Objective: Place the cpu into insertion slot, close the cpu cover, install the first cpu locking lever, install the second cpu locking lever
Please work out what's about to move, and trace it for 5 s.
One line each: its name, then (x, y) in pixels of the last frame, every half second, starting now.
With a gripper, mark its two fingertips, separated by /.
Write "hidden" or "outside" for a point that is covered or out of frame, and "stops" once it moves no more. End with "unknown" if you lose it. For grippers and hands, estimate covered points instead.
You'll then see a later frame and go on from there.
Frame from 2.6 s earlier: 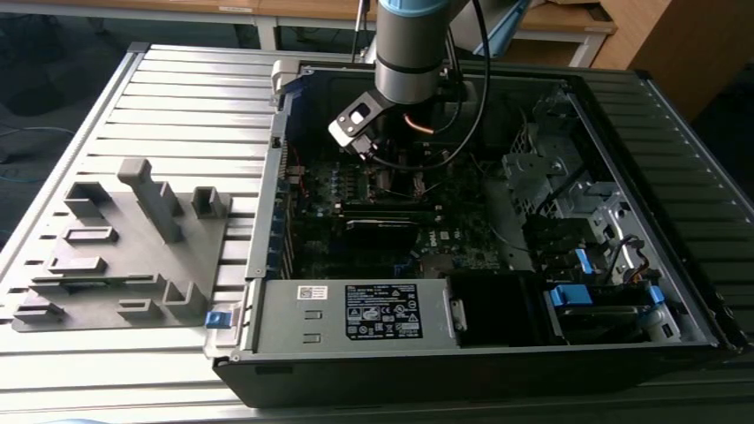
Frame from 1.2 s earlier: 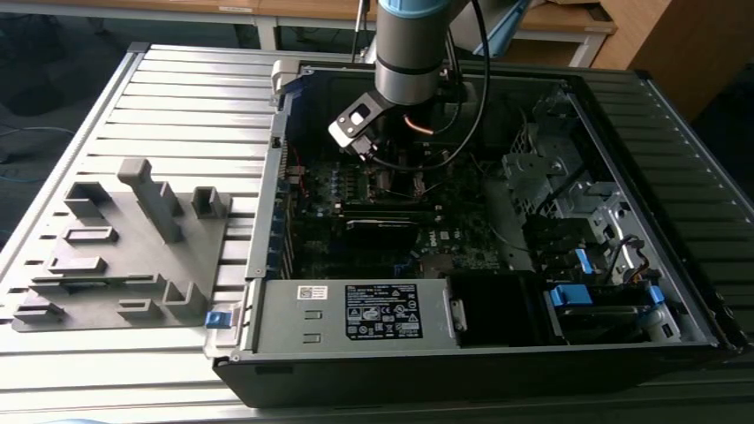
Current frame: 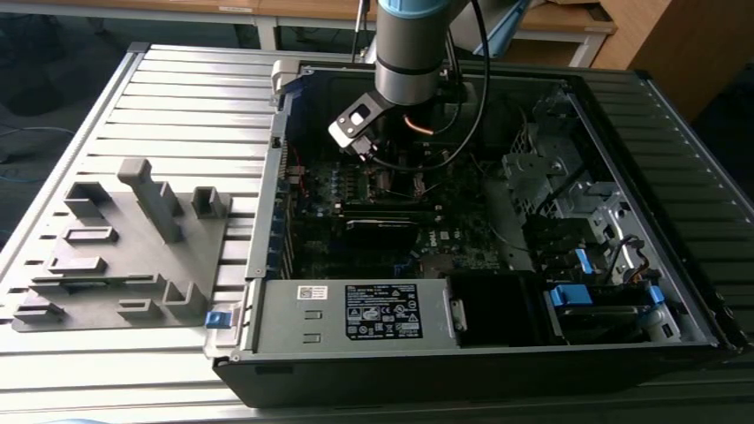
gripper: (398, 193)/(396, 172) (398, 193)/(396, 172) (398, 193)/(396, 172) (398, 194)/(396, 170) (399, 191)/(397, 166) (400, 186)/(397, 162) (400, 185)/(398, 161) (400, 185)/(398, 161) (400, 183)/(398, 164) (399, 179)/(398, 169) (399, 174)/(398, 173)

